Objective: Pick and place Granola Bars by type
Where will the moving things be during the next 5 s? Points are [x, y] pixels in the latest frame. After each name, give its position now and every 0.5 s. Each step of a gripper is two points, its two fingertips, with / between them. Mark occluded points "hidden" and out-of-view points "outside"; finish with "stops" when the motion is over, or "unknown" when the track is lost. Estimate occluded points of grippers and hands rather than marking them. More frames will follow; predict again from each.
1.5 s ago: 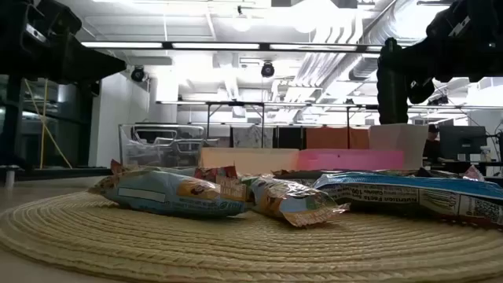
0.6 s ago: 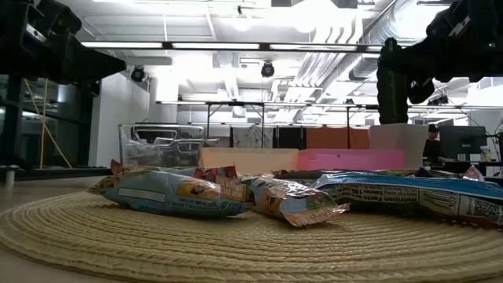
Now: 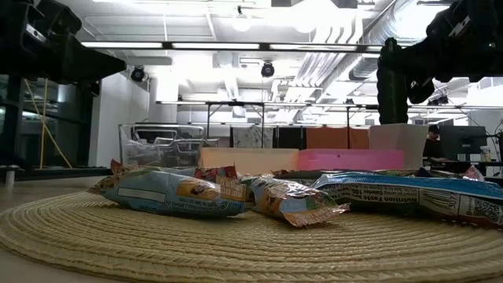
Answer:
robot's right gripper: [378, 61]/[378, 61] [376, 65]/[376, 65] [378, 61]/[378, 61] [375, 50]/[375, 50] [378, 24]/[378, 24] outside outside outside [294, 23]/[294, 23] [297, 57]/[297, 57] [303, 83]/[304, 84]

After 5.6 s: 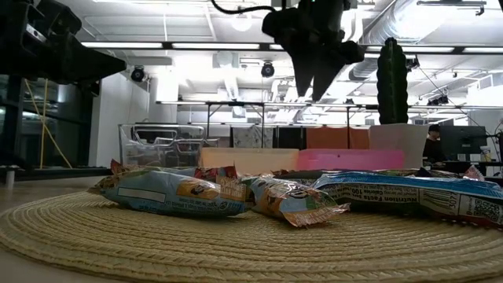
light blue and orange granola bar: [171, 193] [171, 193] [171, 193] [171, 193] [171, 193] [171, 193] [171, 193] [171, 193] [167, 194] [157, 195] [140, 196]
light blue and orange granola bar: [292, 201] [292, 201] [292, 201] [292, 201] [292, 201] [292, 201] [292, 201] [291, 202] [290, 202] [283, 203] [268, 204]
bright blue granola bar with barcode: [413, 197] [413, 197] [413, 197] [413, 197] [413, 197] [413, 197] [413, 197] [413, 197] [412, 197] [409, 198] [403, 200]
granola bar with red ends: [174, 177] [174, 177] [174, 177] [174, 177] [174, 177] [174, 177] [174, 177] [173, 177] [170, 177] [163, 177] [153, 178]
dark gray granola bar: [322, 181] [322, 181] [322, 181] [322, 181] [322, 181] [322, 181] [322, 181] [322, 181] [320, 181] [315, 181] [308, 182]
round woven placemat: [255, 234] [255, 234] [255, 234] [255, 234] [255, 234] [255, 234] [255, 234] [255, 235] [253, 235] [250, 236] [246, 237]
robot's right gripper: [302, 99]/[314, 102] [297, 139]/[314, 140] [309, 144]/[323, 143] [313, 144]/[325, 143] [317, 175]/[333, 174] [306, 174]/[325, 173] [307, 175]/[326, 174] [318, 186]/[336, 185] [317, 193]/[334, 193] [321, 193]/[333, 194] [322, 186]/[330, 187]

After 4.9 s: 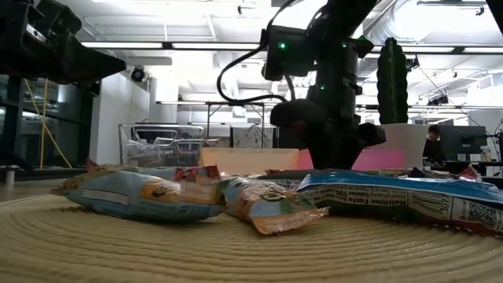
blue granola bar: hidden [271, 140] [245, 85] [274, 55] [323, 86] [338, 128] [336, 148] hidden hidden hidden hidden
robot's right gripper: [323, 191]/[332, 192] [288, 152]/[296, 156] [231, 88]/[238, 96] [273, 51]/[279, 57] [333, 100]/[341, 102] [344, 141]/[353, 140] [338, 154]/[350, 153] [316, 141]/[330, 141] [288, 107]/[299, 117] [305, 86]/[315, 98] [311, 112]/[324, 118]

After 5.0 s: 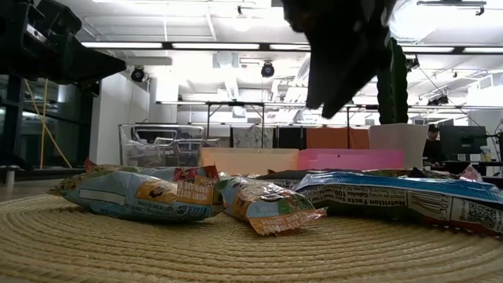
robot's right gripper: [311, 112]/[324, 118] [309, 158]/[328, 159] [310, 160]/[332, 166] [310, 160]/[333, 167] [309, 196]/[333, 199] [303, 195]/[327, 198] [304, 187]/[327, 194] [289, 165]/[313, 173] [277, 169]/[302, 176] [275, 169]/[299, 176] [272, 168]/[297, 175]

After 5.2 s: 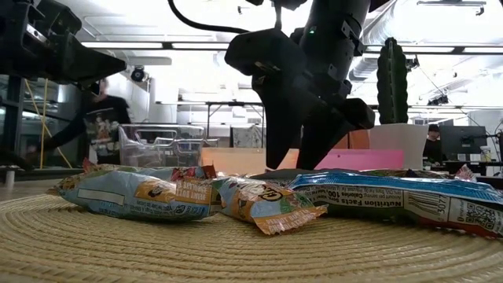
light blue and orange granola bar: [136, 195] [134, 195] [127, 196] [116, 196] [106, 197] [102, 197] stops
light blue and orange granola bar: [266, 204] [265, 205] [259, 205] [245, 206] [232, 207] [227, 208] stops
bright blue granola bar with barcode: [398, 201] [397, 201] [395, 202] [390, 204] [385, 206] stops
green and purple granola bar: [368, 179] [367, 179] [365, 179] [364, 179] [363, 178] [350, 152] [287, 91] [257, 23] [315, 45] [334, 82] [328, 130]
granola bar with red ends: [149, 178] [148, 178] [144, 178] [139, 178] [134, 178] stops
dark gray granola bar: [304, 182] [303, 182] [299, 182] [293, 182] [288, 182] stops
robot's right gripper: [272, 168]/[297, 176] [274, 169]/[299, 176] [269, 195]/[296, 201] [271, 196]/[296, 202] [282, 200]/[295, 203] [276, 166]/[287, 171] [219, 81]/[229, 91] outside/[230, 6] [305, 24]/[311, 28] [320, 84]/[327, 84] [314, 132]/[320, 131]

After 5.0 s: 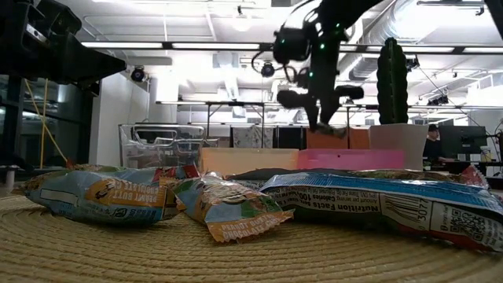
green and purple granola bar: [328, 130] [317, 147] hidden hidden hidden hidden hidden hidden hidden hidden hidden
robot's right gripper: [314, 132]/[320, 131] [313, 144]/[322, 142] [306, 131]/[319, 130] [301, 96]/[304, 104] [332, 93]/[327, 95] [343, 127]/[338, 128] [350, 152]/[344, 154] [345, 151]/[337, 154] [342, 154]/[334, 158] [356, 183]/[349, 184] [349, 183]/[342, 183]

